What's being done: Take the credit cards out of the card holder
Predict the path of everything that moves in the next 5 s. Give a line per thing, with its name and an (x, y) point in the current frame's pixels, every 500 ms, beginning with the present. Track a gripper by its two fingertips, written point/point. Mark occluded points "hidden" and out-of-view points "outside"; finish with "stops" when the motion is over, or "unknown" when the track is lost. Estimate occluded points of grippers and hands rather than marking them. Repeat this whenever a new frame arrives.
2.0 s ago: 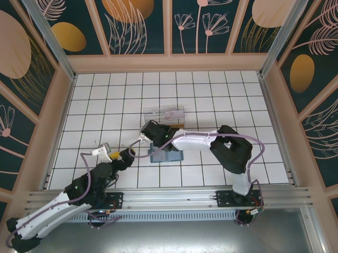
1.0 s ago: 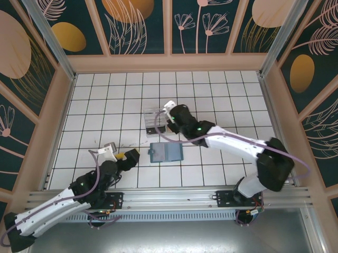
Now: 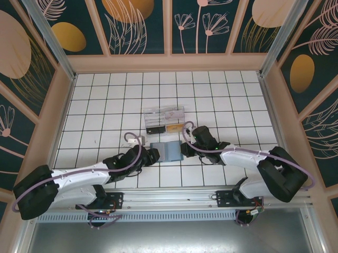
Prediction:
robot's left gripper: (150, 153)/(158, 151) (152, 155)/(160, 153) (153, 155)/(160, 153) (153, 155)/(161, 153) (156, 155)/(164, 153) (157, 154)/(170, 151) (165, 151)/(177, 149) (171, 149)/(182, 148) (154, 151)/(158, 150) (152, 152)/(153, 152) (153, 153)/(153, 153)
robot's right gripper: (181, 146)/(184, 146) (180, 149)/(183, 149) (180, 150)/(182, 149) (180, 150)/(182, 149) (180, 150)/(182, 149) (179, 149)/(181, 149) (179, 149)/(181, 149) (182, 145)/(184, 145) (177, 142)/(179, 142) (164, 145)/(166, 145) (161, 148)/(164, 149)

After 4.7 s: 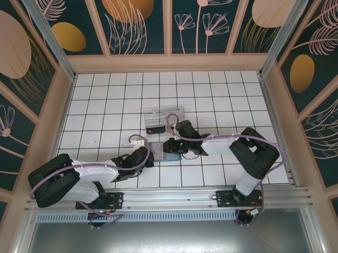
blue card holder: (165, 151) (165, 151) (165, 151) (165, 151) (167, 151) (169, 150) (173, 148) (175, 145) stops
pale pink card: (157, 151) (158, 151) (158, 151) (158, 151) (162, 151) (167, 150) (172, 148) (174, 145) (174, 144) (174, 144) (180, 144)
gold card with black stripe: hidden hidden hidden hidden hidden (162, 150) (166, 148) (168, 145) hidden hidden (168, 144)
robot's left gripper: (152, 154)/(152, 154) (153, 153)/(153, 153) (153, 154)/(153, 153) (153, 154)/(153, 154) (153, 154)/(153, 154) (152, 154)/(153, 154) (152, 154)/(153, 154) (152, 154)/(153, 154) (166, 145)/(167, 145) stops
robot's right gripper: (162, 148)/(165, 148) (161, 149)/(164, 149) (163, 148)/(165, 148) (163, 149)/(164, 149) (166, 149)/(167, 149) (172, 149)/(172, 149) (177, 146)/(178, 146) (180, 143)/(180, 143) (179, 143)/(179, 143) (179, 143)/(179, 143) (184, 142)/(184, 142)

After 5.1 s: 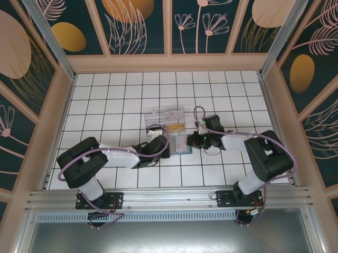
pale pink card: (181, 144) (190, 139) (174, 122) hidden (171, 118) (172, 115) (174, 114) (174, 114) (174, 113) hidden hidden
robot's left gripper: (167, 146)/(168, 146) (165, 146)/(167, 146) (142, 140)/(157, 138) (129, 144)/(141, 142) (127, 146)/(138, 144) (127, 147)/(138, 145) stops
robot's right gripper: (186, 142)/(187, 142) (193, 137)/(193, 137) (177, 120)/(178, 119) (171, 121)/(171, 121) (175, 118)/(175, 118) (175, 116)/(175, 116) (173, 115)/(173, 114) (175, 114)/(175, 114) (175, 116)/(175, 110) (174, 110)/(175, 103) (174, 106)/(176, 99)

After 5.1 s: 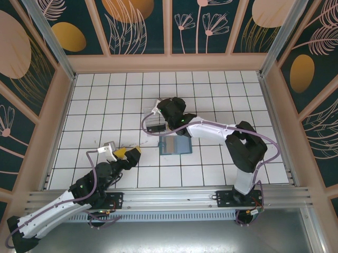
robot's left gripper: (125, 148)/(137, 146) (128, 150)/(141, 148) (147, 146)/(158, 145) (157, 149)/(167, 147) (163, 146)/(173, 145) (164, 146)/(172, 145) (163, 146)/(172, 145) (162, 148)/(170, 146) (165, 148)/(173, 147) (165, 147)/(180, 145) (166, 147)/(181, 146)
robot's right gripper: (175, 107)/(177, 99) (185, 108)/(193, 104) (189, 133)/(196, 132) (187, 140)/(192, 140) (187, 143)/(191, 143) stops

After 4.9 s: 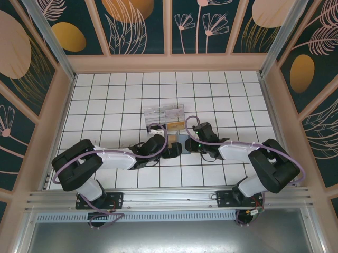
robot's left gripper: (165, 147)/(181, 146) (166, 146)/(181, 146) (159, 145)/(172, 145) (161, 145)/(163, 145) stops
robot's right gripper: (187, 143)/(190, 143) (186, 143)/(190, 143) (187, 139)/(191, 138) (176, 139)/(178, 139) (172, 140)/(174, 141) (173, 141)/(175, 142) (173, 142)/(175, 142) (174, 142)/(174, 142) (178, 142)/(179, 142) (176, 141)/(178, 142) (174, 141)/(176, 141)

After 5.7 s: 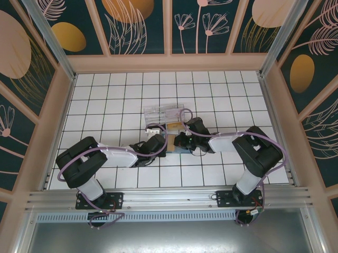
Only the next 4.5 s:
gold card with black stripe: (169, 143) (174, 143) (177, 143) (185, 141) (196, 138) (196, 129) (173, 124) (174, 126) stops
robot's left gripper: (163, 145)/(163, 145) (164, 145)/(164, 145) (165, 145)/(166, 145) (165, 145)/(166, 145) (165, 145)/(166, 145) (150, 138)/(165, 136) (129, 144)/(142, 141) (125, 146)/(138, 143) stops
robot's right gripper: (174, 141)/(174, 142) (180, 142)/(181, 143) (183, 143)/(183, 143) (187, 140)/(187, 141) (199, 138)/(199, 138) (198, 126)/(198, 126) (177, 124)/(178, 124) (178, 129)/(178, 128) (177, 128)/(177, 128) (174, 125)/(174, 124)

